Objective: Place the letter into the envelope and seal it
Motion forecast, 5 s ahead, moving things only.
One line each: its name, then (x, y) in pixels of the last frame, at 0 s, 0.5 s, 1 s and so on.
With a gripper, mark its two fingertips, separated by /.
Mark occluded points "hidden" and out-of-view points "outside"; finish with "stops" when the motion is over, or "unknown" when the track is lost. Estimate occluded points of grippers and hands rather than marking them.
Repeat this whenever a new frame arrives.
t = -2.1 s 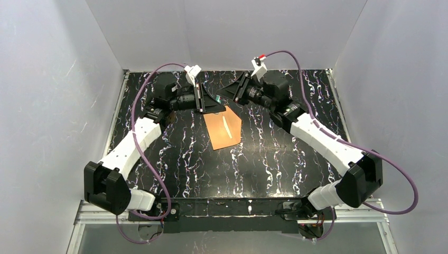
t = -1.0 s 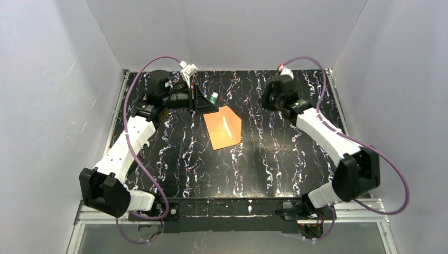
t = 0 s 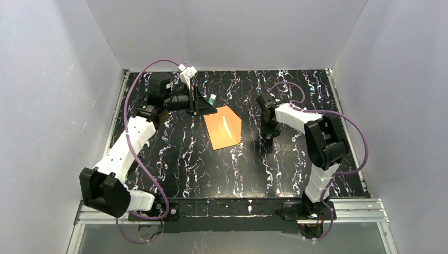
green and white glue stick: (211, 102) (210, 101) (208, 91) (204, 75) hidden hidden (210, 85) (211, 86) (202, 75) stops
robot's left gripper: (215, 110)/(217, 110) (214, 111)/(216, 112) (212, 90)/(214, 89) (211, 78)/(212, 76) (216, 87)/(218, 88) (215, 89)/(217, 90) (214, 89)/(218, 92) (218, 92)/(219, 92) (216, 84)/(217, 83) (208, 73)/(209, 71) (207, 73)/(208, 71)
robot's right gripper: (266, 136)/(273, 136) (260, 133)/(272, 134) (232, 98)/(243, 96) (205, 89)/(217, 84) (201, 61)/(214, 59) (202, 74)/(213, 74) (205, 77)/(208, 77) (205, 80)/(208, 80) (208, 80)/(221, 78) (202, 80)/(210, 77) (201, 80)/(206, 78)

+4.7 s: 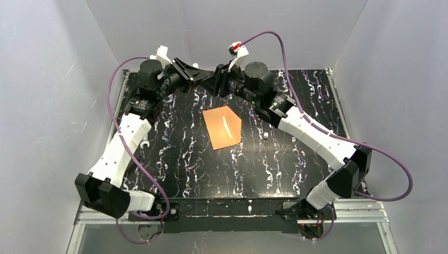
green and white glue stick: (200, 74) (202, 76) (203, 77) (207, 73) (208, 69) (205, 65) (203, 62) (203, 59) (207, 50) (209, 46) (204, 61)
robot's left gripper: (208, 74)/(209, 72) (208, 72)/(209, 70) (207, 75)/(209, 70) (211, 70)/(212, 69) (213, 65)/(213, 67) (208, 57)/(209, 59) (208, 57)/(208, 57) (206, 56)/(207, 56) (213, 46)/(212, 49) (215, 40)/(215, 43) (205, 52)/(205, 50)
robot's right gripper: (201, 82)/(207, 79) (202, 79)/(205, 78) (206, 86)/(209, 85) (209, 83)/(211, 82) (217, 75)/(216, 75) (217, 75)/(220, 69) (210, 69)/(215, 64) (207, 68)/(207, 68) (214, 59)/(213, 59) (217, 51)/(215, 52) (219, 55)/(224, 51)

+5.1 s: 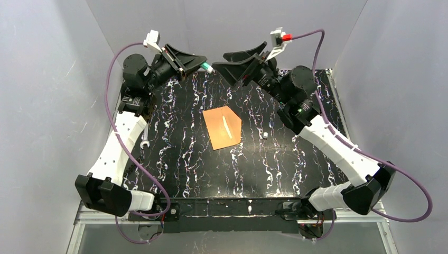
green and white glue stick: (203, 64) (202, 71) (202, 73) (198, 65) (199, 62) (199, 61) (198, 55) (199, 59) (201, 62) (200, 61) (199, 58)
robot's left gripper: (205, 59)/(205, 57) (205, 68)/(206, 65) (207, 71)/(207, 68) (204, 61)/(204, 61) (206, 55)/(206, 58) (206, 55)/(205, 59) (201, 48)/(201, 48) (203, 55)/(203, 52) stops
robot's right gripper: (213, 62)/(224, 54) (205, 82)/(210, 77) (207, 79)/(210, 77) (204, 74)/(204, 73) (204, 73)/(204, 72) (204, 72)/(203, 71) (236, 61)/(248, 45) (204, 82)/(216, 68) (206, 70)/(213, 62) (205, 67)/(210, 62) (205, 66)/(206, 65)

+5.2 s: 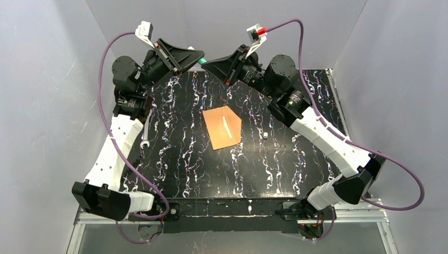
robot's left gripper: (203, 53)/(203, 51) (204, 50)/(203, 53) (200, 52)/(200, 56) (199, 47)/(198, 45) (201, 53)/(200, 50) (201, 53)/(199, 50) (200, 53)/(199, 50) (199, 51)/(197, 48) (198, 55)/(192, 45) (198, 57)/(195, 49) (197, 55)/(196, 53)
robot's right gripper: (204, 63)/(205, 63) (204, 64)/(204, 63) (212, 69)/(208, 59) (211, 62)/(226, 41) (198, 64)/(207, 50) (194, 63)/(204, 46) (194, 61)/(201, 49) (197, 57)/(198, 54) (197, 58)/(199, 54) (201, 62)/(203, 58) (199, 67)/(203, 60)

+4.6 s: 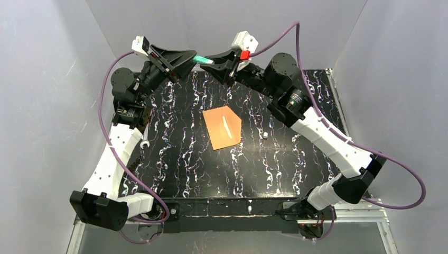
robot's left gripper: (197, 56)/(195, 51) (197, 56)/(196, 54) (197, 55)/(196, 53) (196, 53)/(194, 50) (200, 63)/(191, 50) (197, 105)/(202, 97) (206, 125)/(207, 124) (213, 116)/(214, 116) (214, 124)/(214, 123) stops
robot's right gripper: (201, 63)/(203, 59) (197, 69)/(203, 58) (193, 65)/(197, 57) (191, 61)/(194, 55) (193, 57)/(196, 52) (219, 97)/(222, 96) (223, 129)/(226, 128) (219, 124)/(222, 123) (222, 129)/(225, 128) (220, 125)/(223, 124) (218, 123)/(221, 122)

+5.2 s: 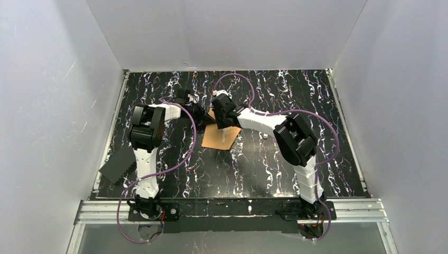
green and white glue stick: hidden hidden hidden hidden hidden hidden hidden hidden hidden (235, 116) (248, 148)
robot's left gripper: (215, 122)/(215, 122) (215, 122)/(215, 121) (215, 120)/(215, 120) (215, 120)/(215, 120) (215, 120)/(215, 120) (215, 120)/(215, 120) (216, 120)/(216, 120) (216, 120)/(216, 120) (216, 120)/(216, 120) (215, 118)/(216, 117) (206, 116)/(213, 109)
robot's right gripper: (219, 126)/(222, 125) (218, 131)/(221, 130) (220, 124)/(223, 123) (219, 129)/(222, 128) (218, 128)/(221, 127) (220, 121)/(223, 120) (217, 131)/(220, 130) (219, 129)/(222, 127) (221, 123)/(224, 122) (233, 110)/(235, 110) (245, 148)/(248, 150)

